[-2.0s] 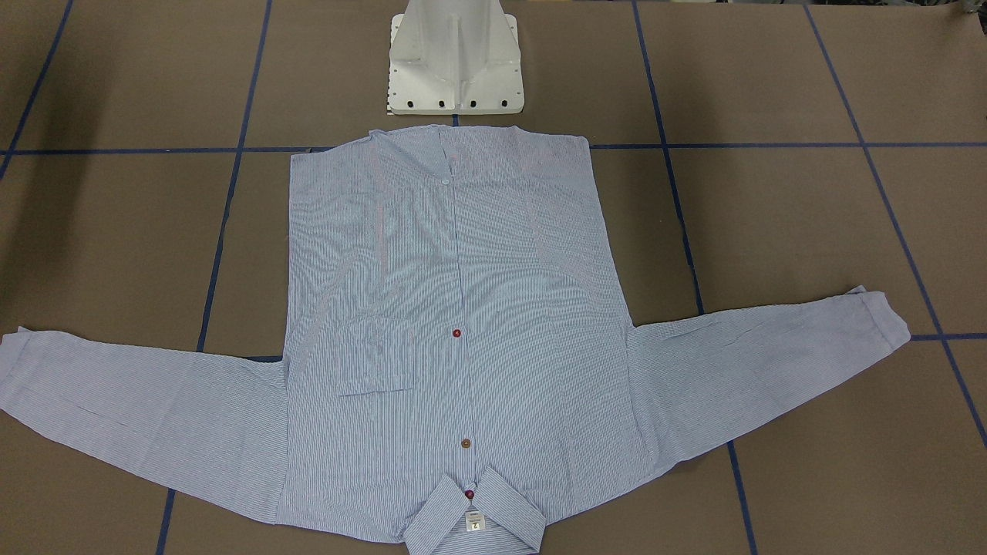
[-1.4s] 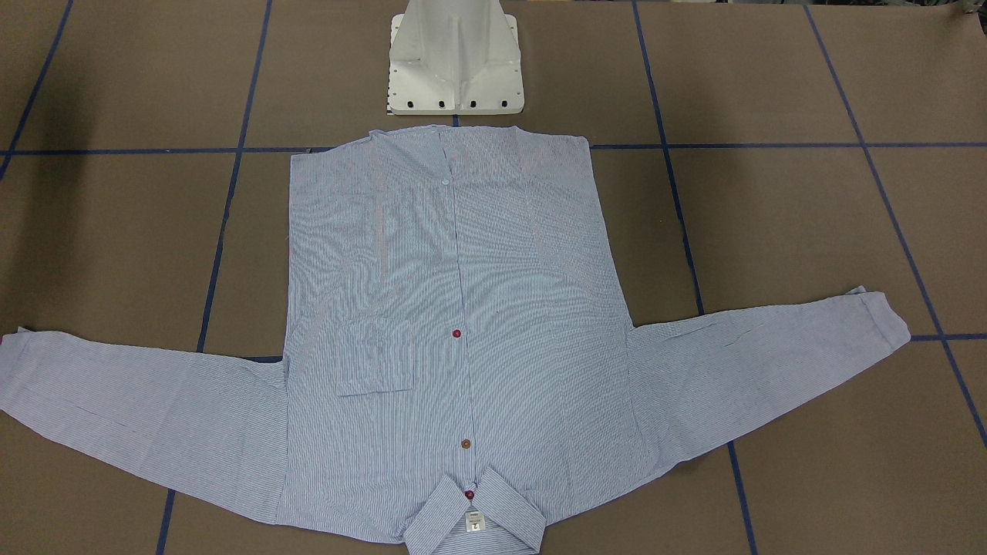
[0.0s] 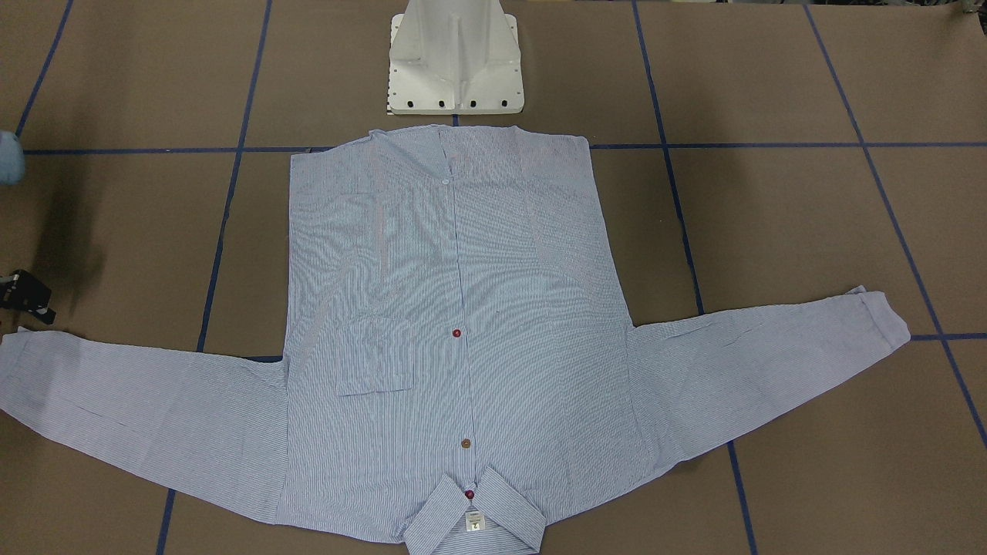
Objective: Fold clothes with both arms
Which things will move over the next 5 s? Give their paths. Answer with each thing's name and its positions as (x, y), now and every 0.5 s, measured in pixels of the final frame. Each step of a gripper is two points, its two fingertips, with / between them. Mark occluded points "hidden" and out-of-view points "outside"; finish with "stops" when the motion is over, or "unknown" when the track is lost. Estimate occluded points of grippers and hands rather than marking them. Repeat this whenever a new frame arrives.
robot's right gripper: (51, 320)/outside (48, 322)/(1, 330) (45, 324)/(3, 332) (43, 328)/(5, 337) (36, 332)/outside (27, 332)/outside (3, 337)/outside outside outside (16, 342)/outside (16, 344)/outside

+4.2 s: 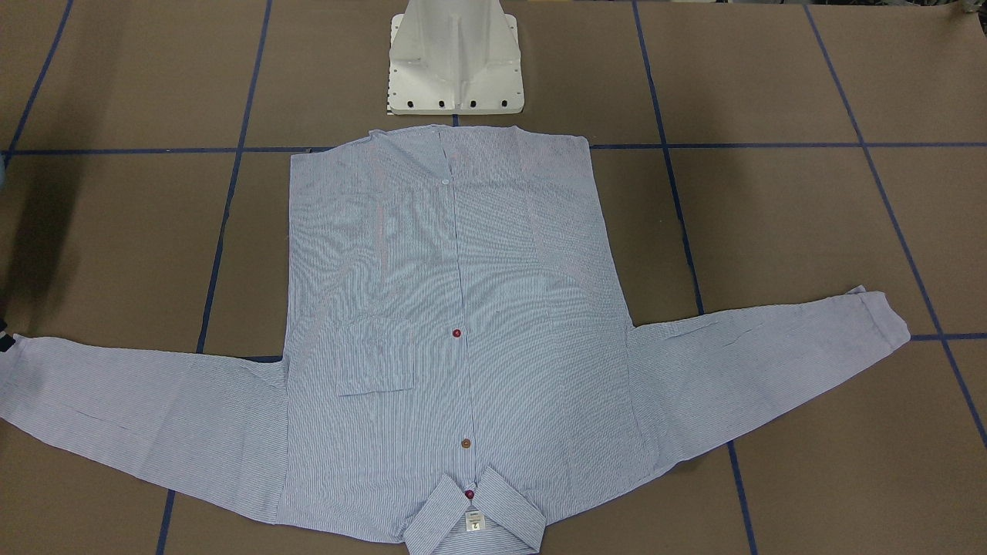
light blue striped shirt: (450, 355) (450, 355) (450, 355) (450, 355) (450, 355) (451, 355) (461, 354) (472, 353) (483, 351) (494, 348) (497, 348)
robot's right gripper: (8, 347)/outside (18, 341)/outside (14, 346)/outside (17, 346)/outside (16, 347)/(1, 342) (14, 345)/(13, 345) (32, 346)/(31, 346) (97, 353)/(97, 353) (259, 348)/(259, 348) (407, 318)/(406, 318) (549, 321)/(547, 321)

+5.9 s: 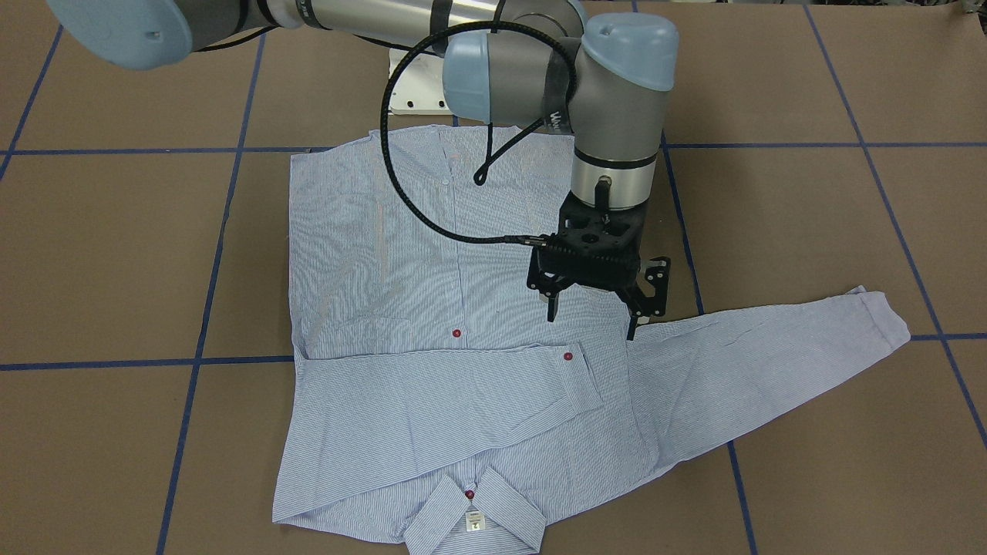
robot's left gripper: outside outside/(976, 162) outside/(939, 208) (956, 268)/(897, 256) (937, 293)/(883, 283) (920, 292)/(871, 285) (895, 290)/(848, 281) (881, 292)/(835, 282) (877, 297)/(836, 288) (871, 298)/(839, 291) (847, 295)/(845, 295)
robot's right gripper: (624, 336)/(552, 320) (501, 323)/(431, 311) (299, 284)/(227, 285) (140, 248)/(68, 257) (74, 230)/(5, 241) stops

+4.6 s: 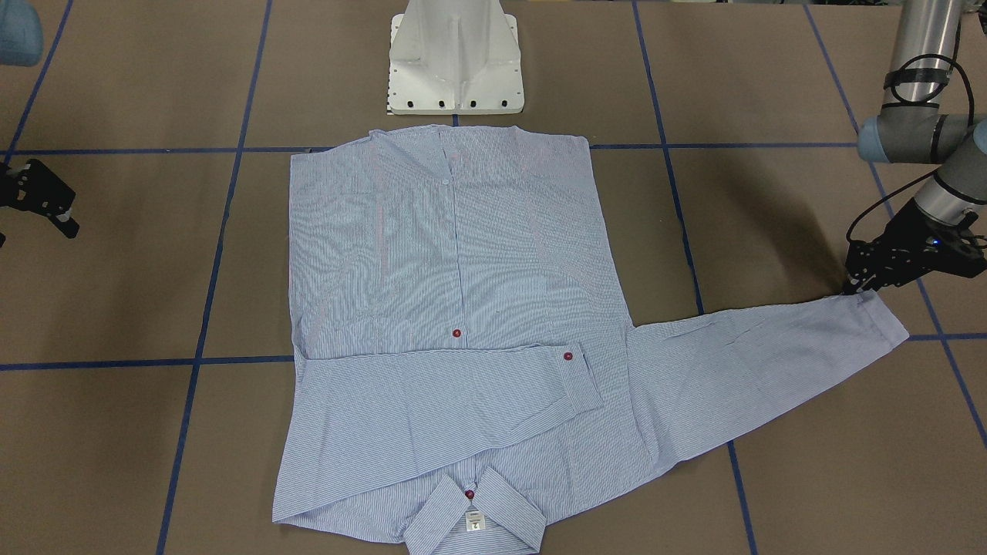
light blue striped shirt: (503, 347) (502, 347) (500, 347) (484, 345) (466, 343) stops
robot's left gripper: (864, 298)/(841, 292) (844, 295)/(842, 295) (813, 295)/(811, 295) (695, 286)/(693, 286) (518, 283)/(515, 283) (428, 317)/(426, 318) (404, 321)/(379, 326) (375, 288)/(306, 299) (434, 261)/(367, 264) (564, 183)/(506, 174) (626, 149)/(573, 137)
robot's right gripper: (73, 234)/(5, 245) (74, 234)/(5, 245) (74, 234)/(5, 245) (74, 234)/(5, 244) (74, 234)/(5, 244) (73, 234)/(5, 244) (73, 234)/(5, 244) (74, 235)/(6, 245) (116, 234)/(53, 241) (203, 189)/(148, 193) (260, 145)/(208, 146)

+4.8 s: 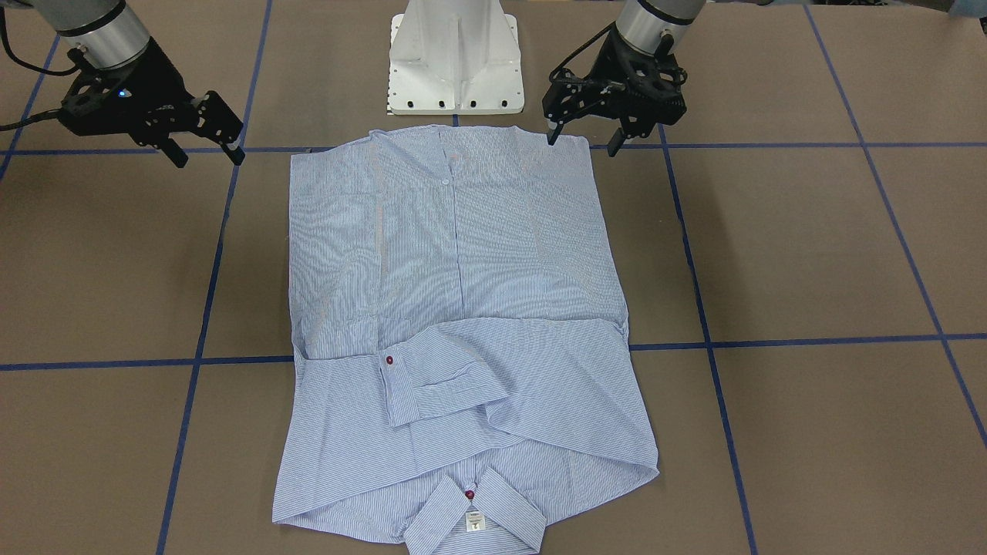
robot's left gripper: (605, 156)/(550, 144) (638, 143)/(590, 132) (621, 140)/(580, 139) (601, 148)/(568, 151) (592, 149)/(565, 151) (592, 148)/(565, 151) (590, 148)/(566, 151) (586, 146)/(564, 148) (574, 145)/(573, 145) (573, 133)/(572, 133) (572, 133)/(572, 133)
robot's right gripper: (239, 163)/(187, 166) (276, 135)/(226, 135) (281, 133)/(231, 133) (281, 133)/(231, 133) (281, 133)/(231, 133) (281, 133)/(231, 133) (281, 133)/(231, 133) (281, 133)/(231, 133) (281, 133)/(231, 133) (288, 134)/(240, 133) (293, 133)/(245, 132)

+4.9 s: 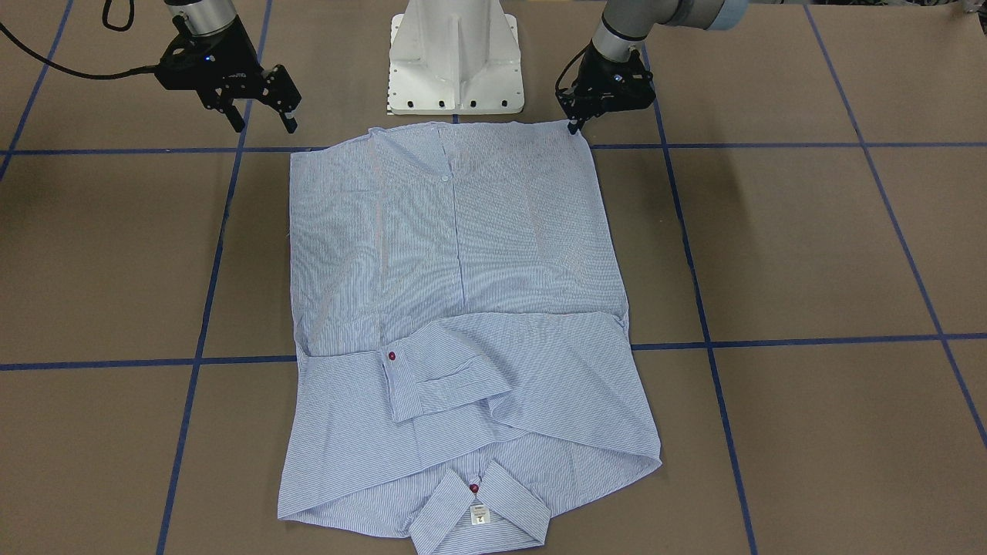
light blue striped shirt: (461, 335) (461, 335) (461, 335) (461, 335) (461, 334) (461, 334) (461, 333) (460, 320) (452, 258) (445, 202) (448, 234)
robot's left gripper: (572, 133)/(572, 133) (571, 132)/(570, 132) (569, 131)/(568, 131) (568, 131)/(568, 131) (568, 130)/(567, 130) (568, 130)/(568, 130) (566, 126)/(566, 126) (562, 118)/(562, 118) (549, 41)/(549, 41) outside (580, 62)/(580, 62)
robot's right gripper: (292, 133)/(244, 132) (294, 140)/(252, 140) (293, 146)/(265, 146) (301, 153)/(278, 153) (301, 161)/(279, 160) (305, 162)/(289, 161) (300, 162)/(295, 162) (300, 145)/(300, 145) (277, 57)/(277, 57) (256, 3)/(256, 3) (243, 128)/(243, 128)

